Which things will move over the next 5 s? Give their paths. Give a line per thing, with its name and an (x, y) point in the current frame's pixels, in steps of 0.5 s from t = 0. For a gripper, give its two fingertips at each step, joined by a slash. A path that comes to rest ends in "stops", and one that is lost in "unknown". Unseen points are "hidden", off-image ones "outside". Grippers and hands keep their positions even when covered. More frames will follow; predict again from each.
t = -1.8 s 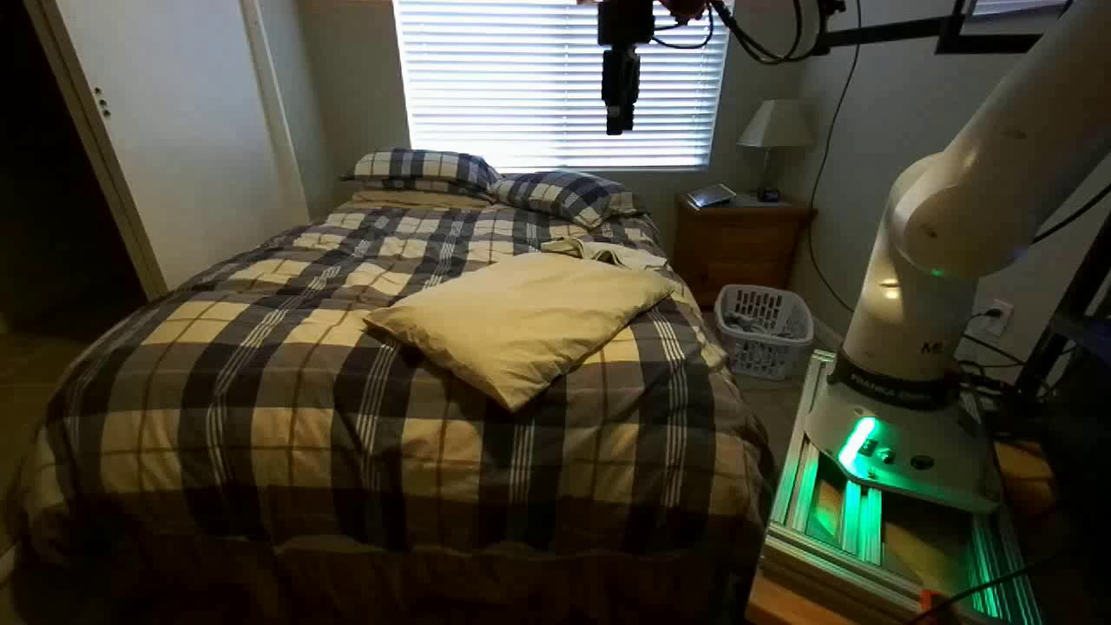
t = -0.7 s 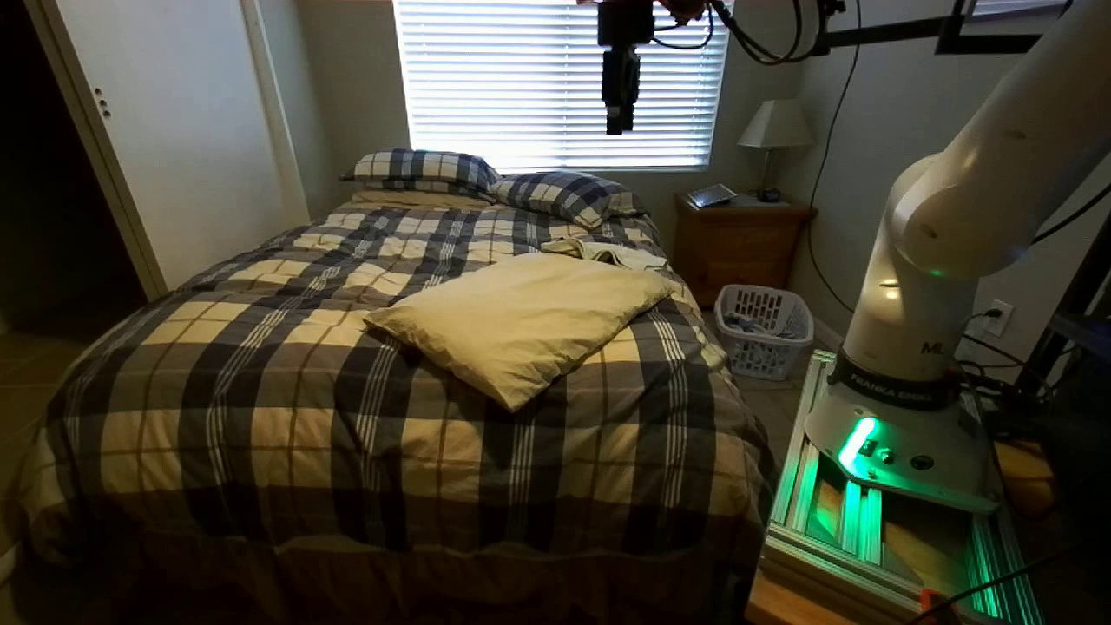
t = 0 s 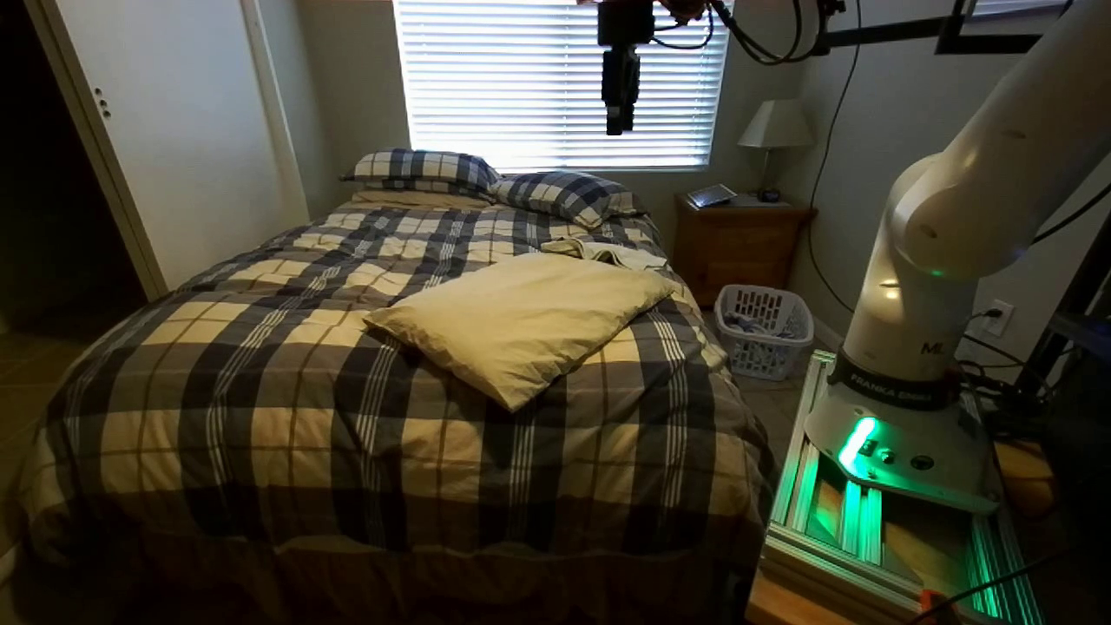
gripper: (627, 129)/(615, 135) (621, 123)/(610, 126) (607, 13)/outside (607, 10)/outside (607, 10)/outside (619, 21)/(615, 7) (665, 60)/(651, 61) (663, 66)/(649, 68) (670, 72)/(655, 77) (656, 105)/(641, 116) (627, 126)/(606, 136)

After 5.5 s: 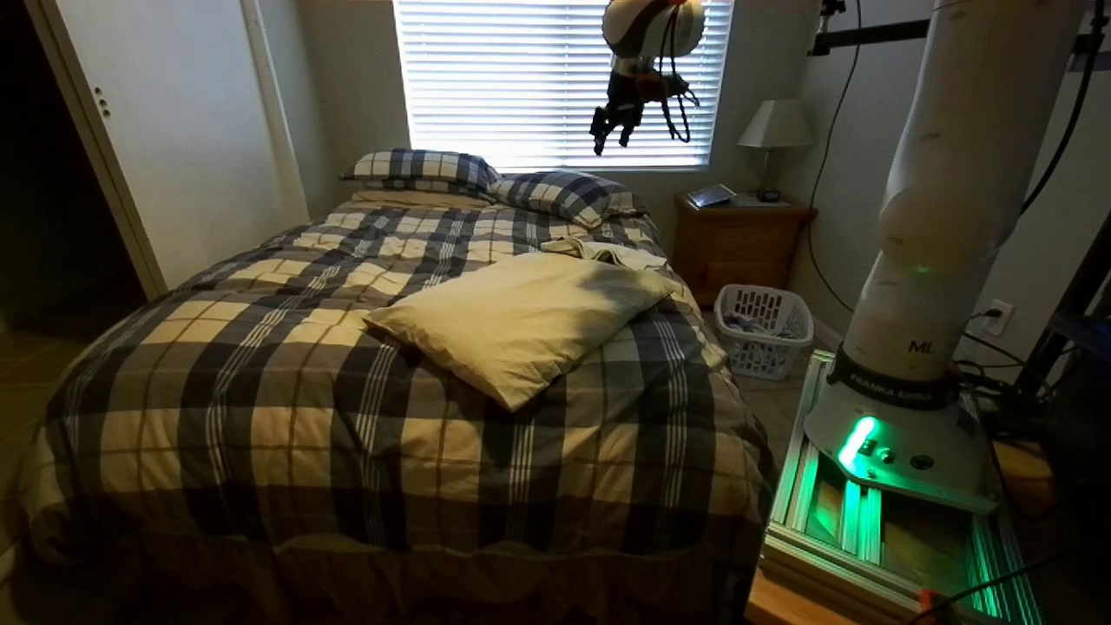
gripper: (623, 145)/(599, 153) (626, 149)/(601, 157) (629, 174)/(604, 183) (625, 194)/(603, 206) (619, 211)/(598, 225) (616, 228)/(597, 243) (618, 240)/(601, 257) (621, 242)/(607, 256) (616, 248)/(611, 253) (614, 241)/(612, 242) (611, 200)/(609, 201)

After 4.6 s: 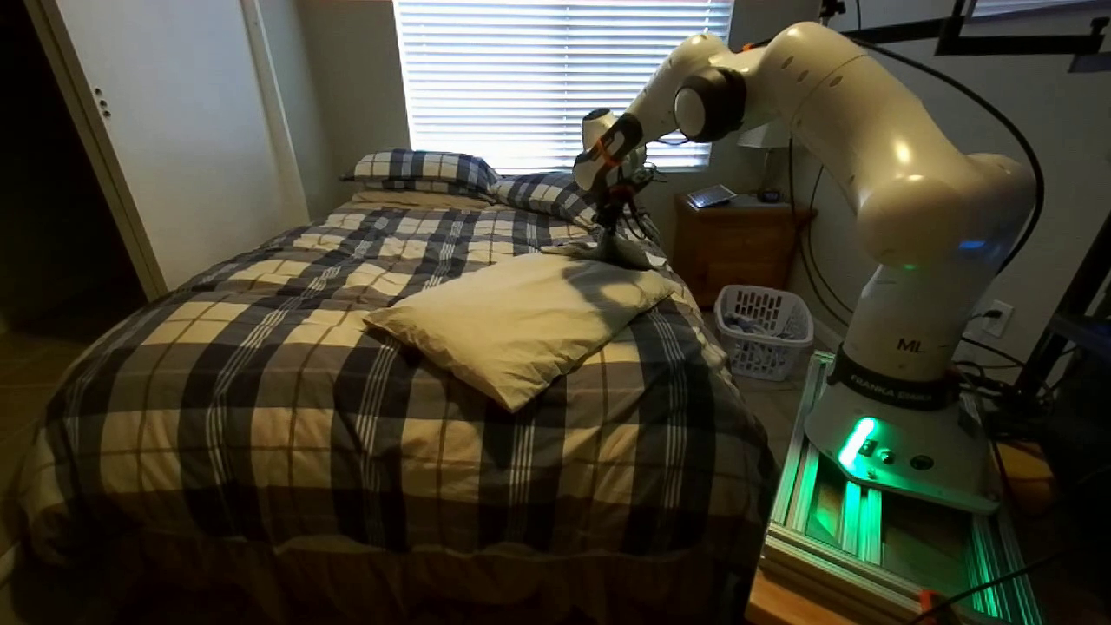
white striped towel: (608, 254) (601, 237) (579, 235) (557, 235) (554, 245) (557, 259) (560, 273) stops
gripper: (613, 232)/(612, 233) (608, 194)/(606, 195) (581, 176)/(579, 177) (548, 190)/(546, 190) (542, 208)/(540, 208) (537, 226)/(535, 226) (534, 227)/(522, 227) (537, 229)/(518, 229) (538, 230)/(516, 231) (534, 249)/(508, 252) (544, 260)/(518, 271)

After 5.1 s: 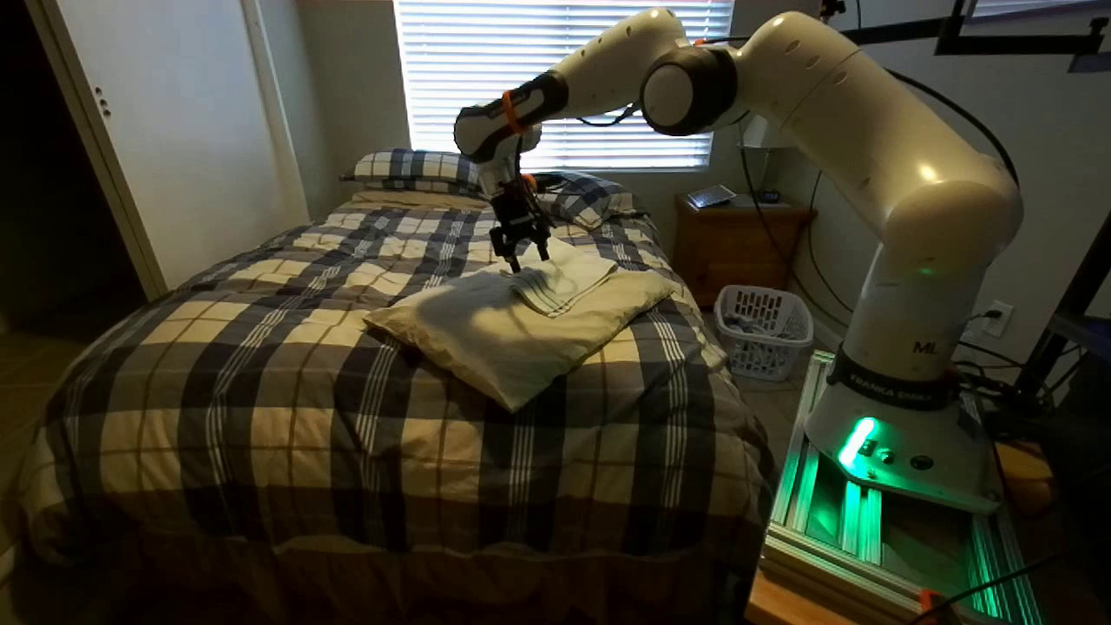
gripper: (547, 259)/(520, 271) (545, 249)/(523, 267) (549, 251)/(528, 270) (546, 247)/(527, 273) (537, 249)/(521, 277) (536, 249)/(520, 276) (533, 248)/(517, 275) (520, 249)/(505, 278) (531, 252)/(517, 282) stops

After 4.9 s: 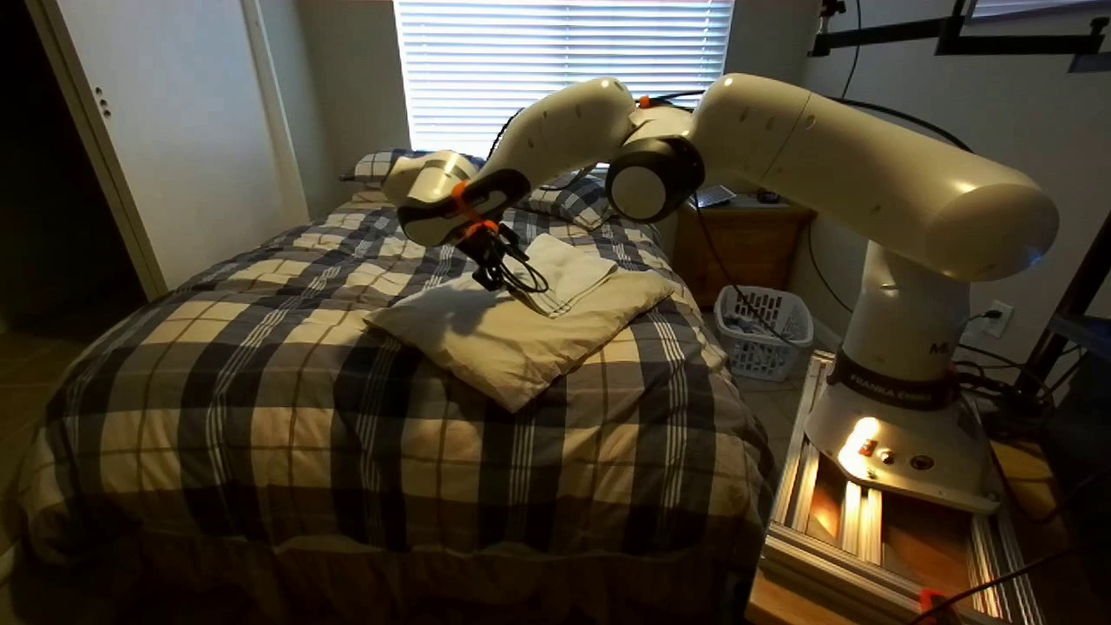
gripper: (527, 257)/(515, 287) (532, 268)/(527, 282) (530, 267)/(527, 276) (531, 256)/(523, 279) (529, 249)/(519, 282) (534, 256)/(527, 278) (537, 267)/(536, 271) (539, 262)/(538, 266) (540, 252)/(536, 268) stops

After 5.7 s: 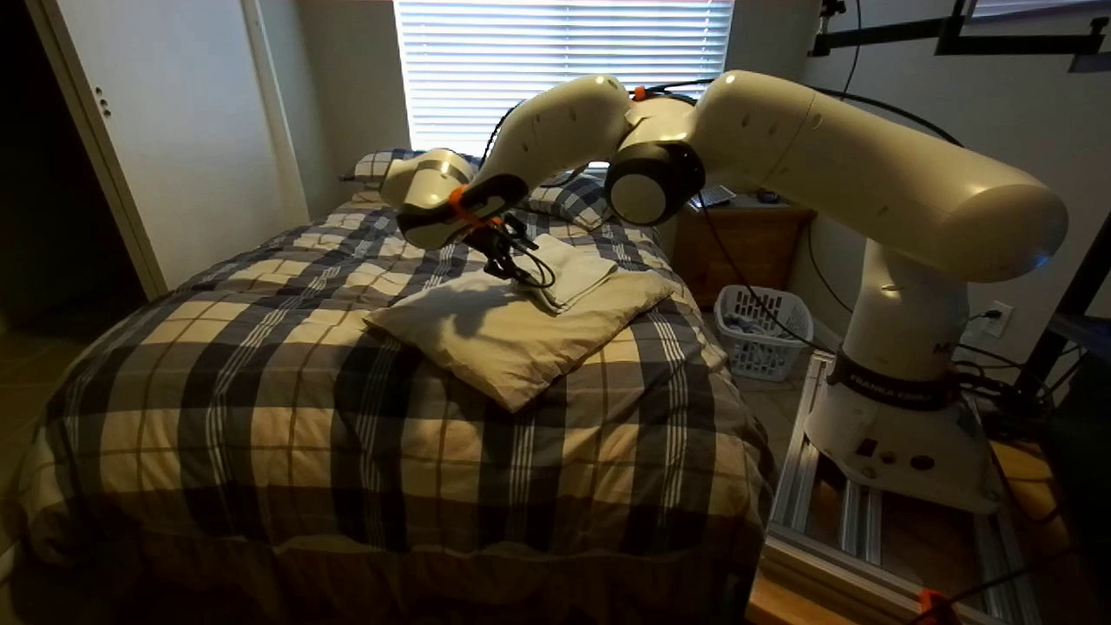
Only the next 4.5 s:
white striped towel: (562, 273) (562, 273) (562, 273) (562, 273) (561, 273) (561, 271) (562, 266) (560, 256) (553, 251) (551, 241)
gripper: (536, 245)/(528, 273) (539, 258)/(536, 266) (537, 259)/(535, 267) (533, 252)/(525, 277) (530, 261)/(524, 280) (531, 259)/(530, 261) (547, 230)/(546, 231) (551, 199)/(550, 201) (527, 199)/(525, 201) (537, 174)/(535, 175)

